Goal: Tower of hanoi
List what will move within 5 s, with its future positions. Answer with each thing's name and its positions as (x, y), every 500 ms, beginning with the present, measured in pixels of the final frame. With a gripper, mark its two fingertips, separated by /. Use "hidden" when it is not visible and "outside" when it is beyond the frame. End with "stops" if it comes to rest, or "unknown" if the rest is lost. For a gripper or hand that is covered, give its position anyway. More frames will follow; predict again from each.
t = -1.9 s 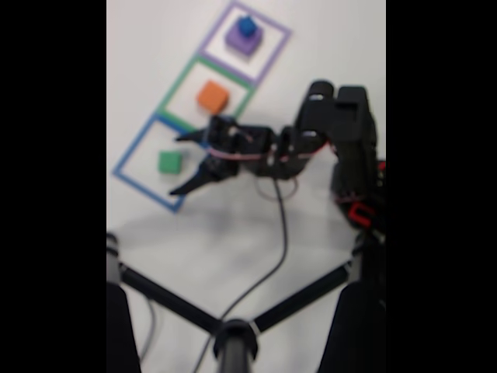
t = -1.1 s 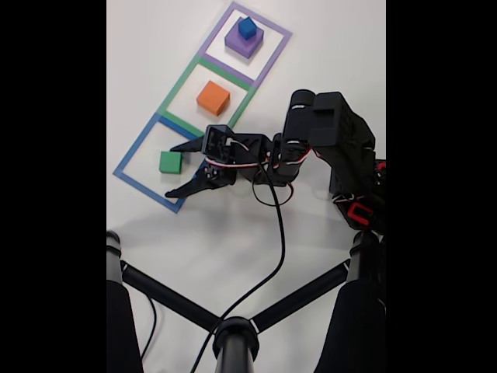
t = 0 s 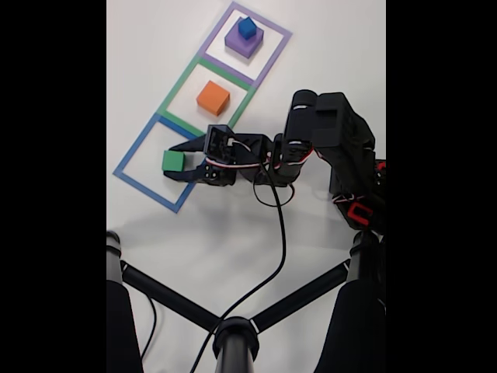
green cube: (173, 161) (148, 138) (172, 83) (228, 56) (247, 56) (241, 76) (224, 83) (218, 90) (216, 91) stops
black robot gripper: (168, 149)/(164, 173) (143, 124)/(136, 152) (173, 68)/(161, 99) (232, 40)/(212, 75) (254, 45)/(234, 73) (246, 63)/(228, 86) (227, 69)/(209, 90) (219, 76)/(204, 97) (217, 78)/(203, 98) stops

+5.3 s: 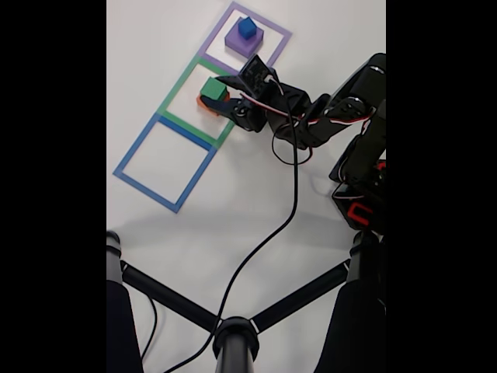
black robot gripper: (216, 78)/(200, 97) (214, 77)/(198, 97) (219, 68)/(200, 94) (256, 48)/(240, 68) (294, 28)/(279, 42) (311, 22)/(292, 36) (292, 26)/(261, 46) (279, 31)/(246, 51) (273, 33)/(241, 53) (266, 26)/(235, 46) (262, 22)/(231, 41)

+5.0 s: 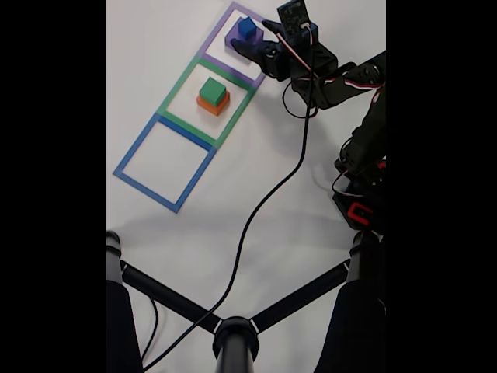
small blue cube: (247, 28) (247, 28) (248, 27) (250, 26) (250, 25) (244, 19) (255, 20) (267, 37) (272, 58) (239, 71) (221, 78)
black robot gripper: (262, 22)/(231, 41) (259, 20)/(230, 37) (257, 19)/(232, 35) (258, 20)/(237, 34) (258, 20)/(241, 33) (252, 14)/(235, 26) (265, 14)/(246, 29) (277, 28)/(258, 49) (282, 46)/(264, 72) (248, 61)/(232, 82) (228, 69)/(213, 87)

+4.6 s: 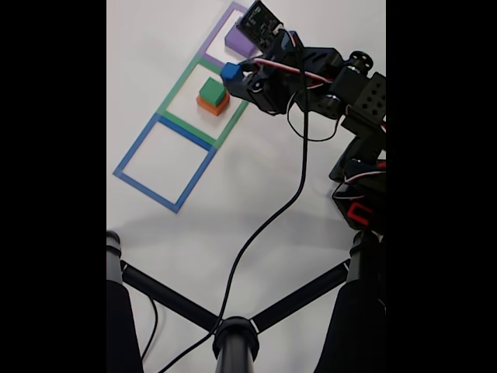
small blue cube: (231, 73) (218, 79) (216, 81) (213, 83) stops
black robot gripper: (239, 64)/(224, 83) (225, 71)/(210, 88) (222, 73)/(208, 89) (219, 74)/(206, 91) (217, 76)/(204, 92) (217, 76)/(203, 95) (214, 75)/(196, 101) (214, 55)/(203, 69) (271, 31)/(262, 40) (298, 22)/(281, 35) (310, 21)/(284, 35)

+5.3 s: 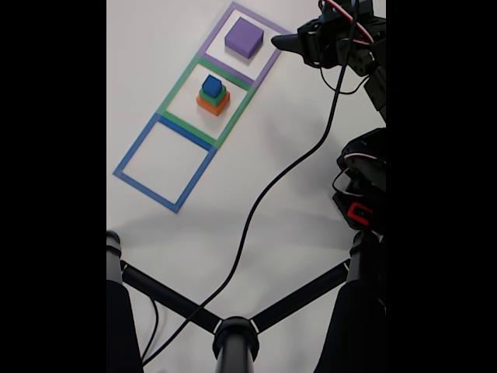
black robot gripper: (303, 26)/(272, 40) (297, 26)/(249, 53) (286, 32)/(240, 60) (279, 30)/(235, 58) (273, 27)/(230, 56) (268, 25)/(226, 55) (265, 23)/(223, 53) (260, 25)/(220, 55) (255, 23)/(221, 47) (254, 24)/(223, 44) (256, 19)/(225, 37)

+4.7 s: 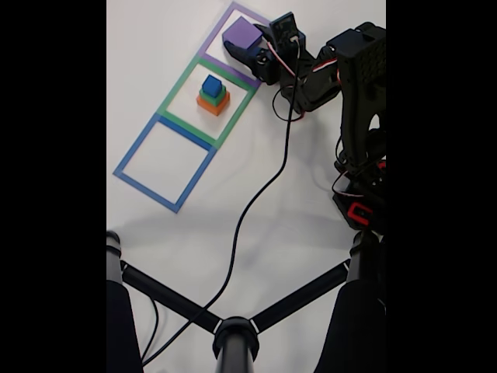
large purple block: (242, 37) (244, 27) (239, 0) (246, 32) (252, 64) (243, 95) (208, 125) (174, 155) (170, 156) (165, 158) (166, 159)
black robot gripper: (254, 25)/(224, 43) (257, 15)/(225, 33) (255, 0)/(228, 5) (259, 21)/(233, 46) (264, 42)/(238, 86) (251, 68)/(228, 121) (212, 101)/(196, 148) (173, 134)/(165, 174) (169, 137)/(161, 175) (165, 140)/(157, 176) (165, 140)/(157, 177)

